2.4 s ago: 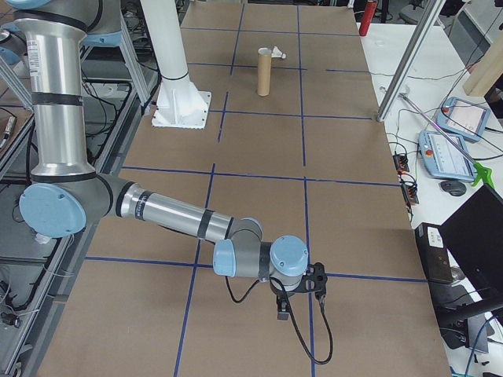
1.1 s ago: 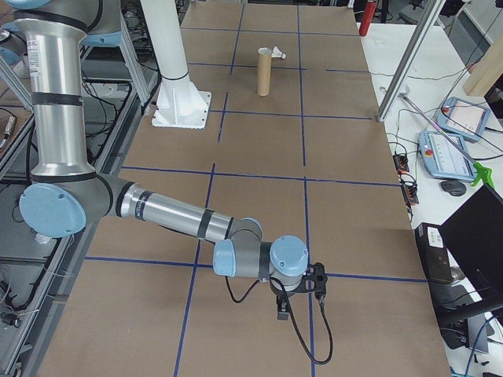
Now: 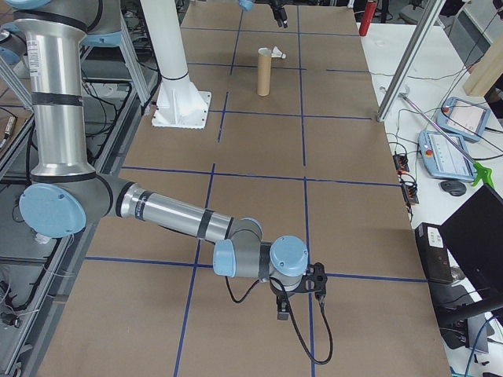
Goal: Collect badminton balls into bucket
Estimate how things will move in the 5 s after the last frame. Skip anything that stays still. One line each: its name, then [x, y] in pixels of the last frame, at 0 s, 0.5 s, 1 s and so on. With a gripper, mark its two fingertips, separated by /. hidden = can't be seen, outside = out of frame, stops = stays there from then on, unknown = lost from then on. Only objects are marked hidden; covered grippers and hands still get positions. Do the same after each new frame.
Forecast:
white shuttlecock: [277, 53] [277, 53] [277, 53] [276, 53] [273, 51] [270, 50] [271, 44] [273, 39] [274, 35] [274, 32] [275, 26]
left gripper (far arm): [280, 27]/[286, 27] [277, 35]/[284, 35] [274, 44]/[281, 43] [271, 48]/[278, 46] [269, 46]/[274, 45] [267, 44]/[270, 43] [269, 39]/[272, 38] [271, 33]/[274, 33] [272, 29]/[275, 29] [272, 26]/[276, 26] [273, 20]/[276, 20]
right gripper (near arm): [283, 319]/[283, 311] [283, 319]/[283, 311] [283, 319]/[283, 311] [283, 319]/[283, 311] [283, 319]/[283, 311] [283, 319]/[283, 311] [281, 318]/[281, 310] [280, 316]/[280, 309] [275, 315]/[275, 308] [267, 315]/[267, 307] [262, 316]/[263, 308]

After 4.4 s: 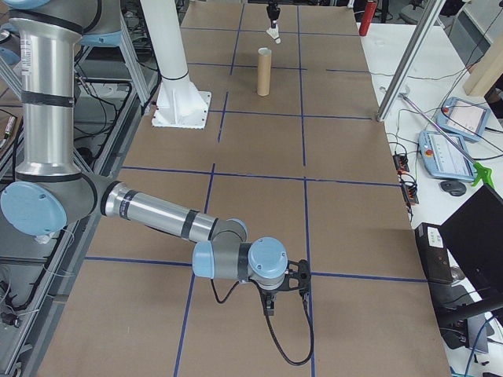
white shuttlecock: [273, 34] [275, 27] [274, 24] [272, 23] [272, 22] [272, 22] [272, 22] [271, 23] [269, 28] [267, 34] [266, 39]
left gripper (far arm): [272, 27]/[275, 27] [273, 21]/[276, 21] [272, 20]/[275, 20] [271, 18]/[273, 18] [270, 18]/[273, 18] [270, 18]/[273, 18] [270, 18]/[273, 18] [270, 19]/[272, 19] [268, 25]/[270, 24] [267, 30]/[269, 29] [265, 35]/[267, 33]
right gripper (near arm): [269, 315]/[269, 307] [263, 316]/[264, 308] [261, 315]/[261, 307] stops

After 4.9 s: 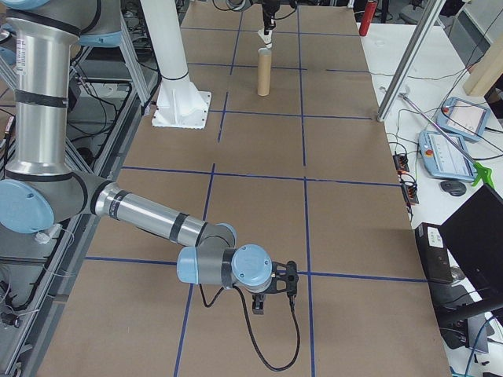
white shuttlecock: [266, 38] [265, 47] [265, 53] stops
left gripper (far arm): [266, 35]/[267, 33] [264, 39]/[267, 36] [267, 39]/[270, 35] [278, 30]/[281, 27] [289, 22]/[290, 19] outside outside outside outside outside outside

